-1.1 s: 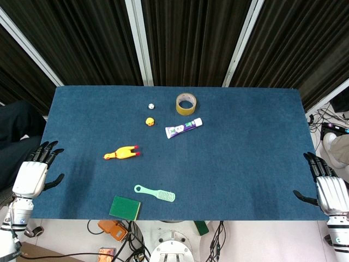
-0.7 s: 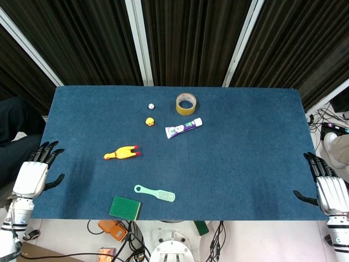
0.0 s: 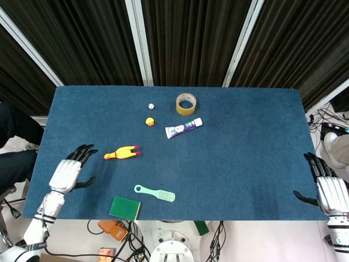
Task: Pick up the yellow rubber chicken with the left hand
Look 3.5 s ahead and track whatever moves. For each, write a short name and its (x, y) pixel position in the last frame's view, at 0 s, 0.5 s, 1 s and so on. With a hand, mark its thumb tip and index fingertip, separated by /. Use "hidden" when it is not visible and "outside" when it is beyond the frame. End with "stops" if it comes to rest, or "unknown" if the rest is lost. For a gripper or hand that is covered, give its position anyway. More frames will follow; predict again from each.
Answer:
yellow rubber chicken: (123, 153) (123, 153) (123, 153) (123, 153) (122, 155) (118, 155) (116, 147) (115, 141)
left robot hand: (94, 178)/(98, 151) (117, 165)/(123, 140) (126, 163)/(131, 142) (125, 161)/(129, 144) (123, 161)/(127, 147) (122, 158)/(124, 147) (118, 150)/(119, 142) (119, 142)/(119, 136)

